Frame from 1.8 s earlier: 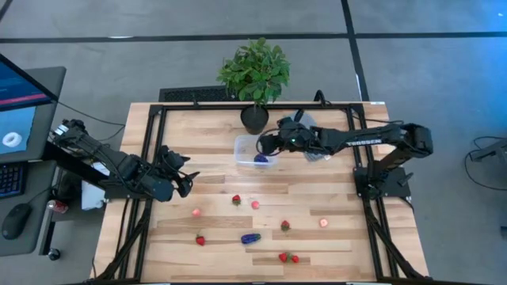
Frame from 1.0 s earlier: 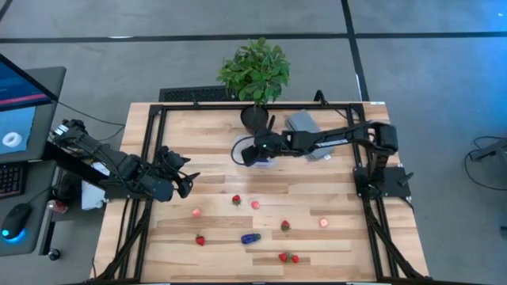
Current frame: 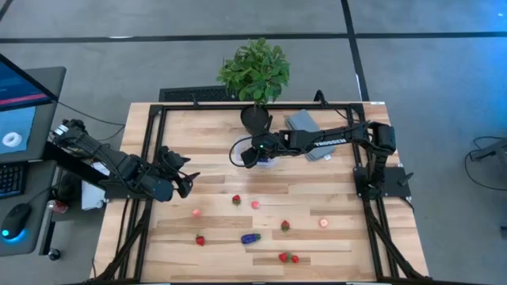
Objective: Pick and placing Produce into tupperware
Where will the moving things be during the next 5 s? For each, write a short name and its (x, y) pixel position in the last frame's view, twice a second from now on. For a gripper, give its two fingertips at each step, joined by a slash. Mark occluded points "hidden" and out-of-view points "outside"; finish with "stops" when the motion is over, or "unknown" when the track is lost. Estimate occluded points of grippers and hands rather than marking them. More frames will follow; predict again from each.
robot's right gripper: (247, 154)/(254, 150) (245, 155)/(253, 150) (248, 164)/(256, 157) (261, 166)/(269, 157) (290, 171)/(298, 161) (315, 192)/(324, 182) (321, 224)/(331, 215) (325, 232)/(336, 226) (328, 219)/(341, 217) (323, 217)/(336, 215) (321, 216)/(331, 216)

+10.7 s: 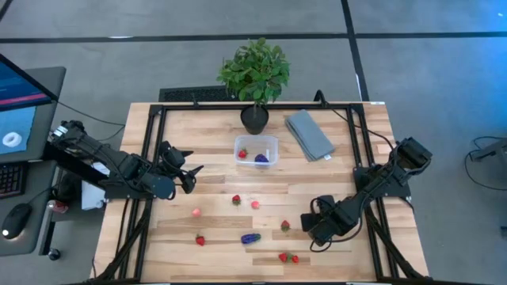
pale pink round fruit: hidden hidden hidden (288, 198) (269, 186) hidden hidden hidden hidden hidden (245, 148)
robot's right gripper: (317, 223)/(324, 222) (309, 218)/(316, 217) (299, 208)/(305, 207) (285, 199)/(291, 197) (263, 182)/(268, 179) (253, 163)/(258, 160) (255, 147)/(260, 145) (261, 150)/(266, 147) (261, 151)/(266, 147) (259, 151)/(266, 146) (265, 157)/(271, 150)

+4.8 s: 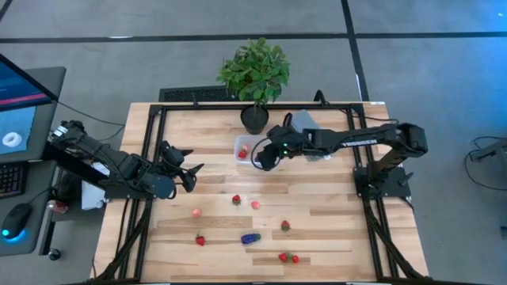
pink round fruit: (196, 212) (196, 212) (196, 212) (196, 212) (196, 212) (196, 212) hidden hidden hidden (204, 191) (205, 177)
robot's left gripper: (194, 151)/(204, 164) (195, 157)/(203, 171) (188, 183)/(189, 199) (193, 196)/(192, 212) (198, 204)/(196, 220) (198, 209)/(197, 221) (198, 209)/(197, 220) (198, 209)/(198, 218) (199, 209)/(199, 216) (204, 197)/(205, 204) (208, 173)/(210, 180)
robot's right gripper: (258, 154)/(265, 147) (279, 172)/(285, 164) (286, 192)/(292, 182) (299, 199)/(305, 189) (306, 203)/(313, 194) stops

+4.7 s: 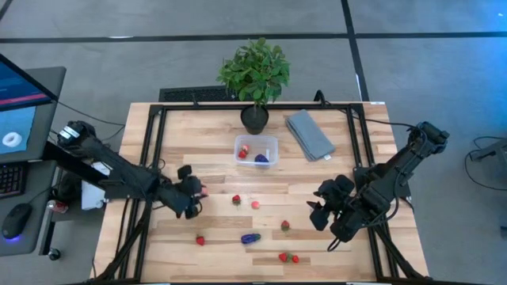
pink round fruit: (204, 191) (206, 169) (222, 159) (236, 151) (246, 147) (253, 145) hidden hidden (246, 159) stops
robot's left gripper: (206, 187)/(208, 194) (209, 165)/(211, 172) (225, 154)/(228, 161) (238, 148)/(240, 154) (250, 143)/(252, 149) (254, 142)/(256, 148) (253, 142)/(255, 148) (252, 140)/(256, 149) (241, 142)/(243, 152) (224, 161)/(225, 171) (216, 175)/(217, 185)

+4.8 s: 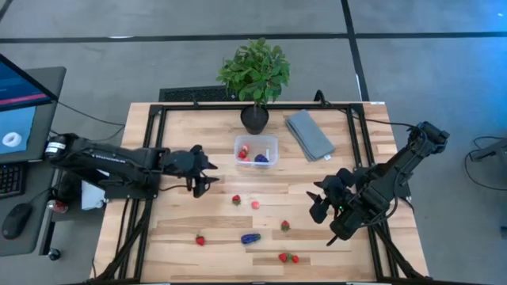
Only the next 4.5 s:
robot's left gripper: (218, 169)/(219, 179) (217, 180)/(217, 191) (227, 189)/(226, 200) (234, 193)/(233, 203) (236, 191)/(235, 201) stops

